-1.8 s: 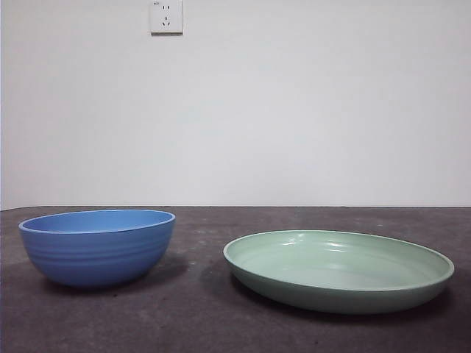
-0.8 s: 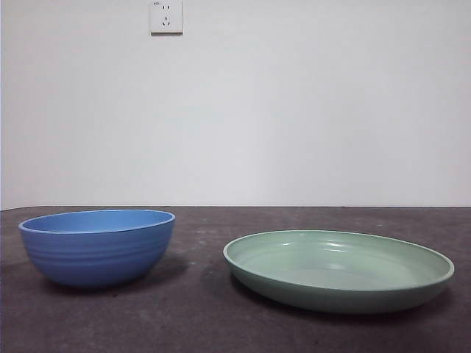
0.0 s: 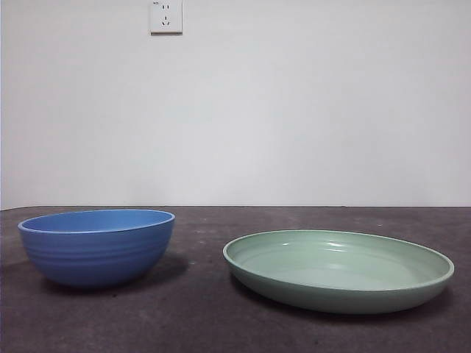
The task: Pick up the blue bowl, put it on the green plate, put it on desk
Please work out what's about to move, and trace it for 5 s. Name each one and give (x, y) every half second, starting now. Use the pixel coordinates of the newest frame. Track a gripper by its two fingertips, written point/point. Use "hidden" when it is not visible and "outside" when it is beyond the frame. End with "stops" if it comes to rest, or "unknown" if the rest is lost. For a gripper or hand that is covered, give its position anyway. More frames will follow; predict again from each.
blue bowl: (97, 249) (97, 249) (97, 249) (97, 249) (97, 249) (97, 249) (97, 248) (89, 240) (130, 174) (236, 187) (314, 214)
left gripper: outside (39, 45)/(46, 36) (23, 76)/(66, 14) (6, 98)/(67, 28) (1, 157)/(70, 102) (20, 226)/(90, 178) (30, 266)/(82, 236) (40, 252)/(49, 248) (82, 175)/(90, 173) (184, 189)/(191, 186) (257, 213)/(264, 211)

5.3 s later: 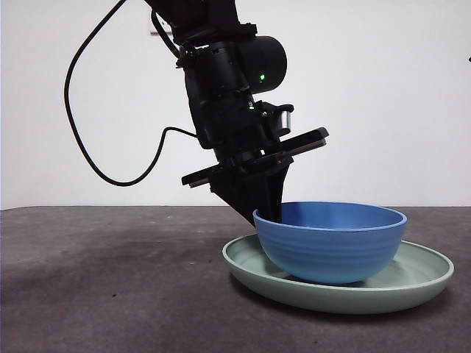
blue bowl: (330, 243) (331, 245) (331, 245) (331, 245) (331, 245) (331, 245) (331, 245) (331, 245) (331, 245) (307, 226) (258, 190)
green plate: (339, 271) (339, 271) (339, 271) (339, 271) (339, 271) (339, 271) (339, 271) (339, 271) (339, 271) (313, 253) (263, 216)
left gripper: (271, 240)/(277, 238) (242, 197)/(314, 179) (143, 28)/(208, 1) (70, 6)/(76, 2) outside outside outside outside outside outside outside
right gripper: outside outside outside outside outside outside (440, 187)/(470, 202) (416, 232)/(459, 245) (410, 260)/(433, 265) (384, 249)/(395, 248) (336, 205)/(348, 204)

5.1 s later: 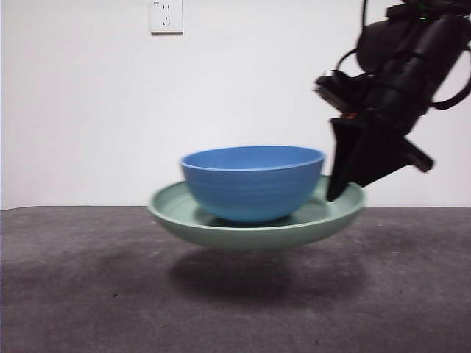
blue bowl: (252, 185) (199, 241) (200, 246) stops
green plate: (257, 211) (201, 270) stops
right gripper: (330, 200)/(342, 199) (285, 256)/(297, 256) (280, 216)/(327, 236) (328, 67)/(399, 99) outside outside outside outside outside outside outside

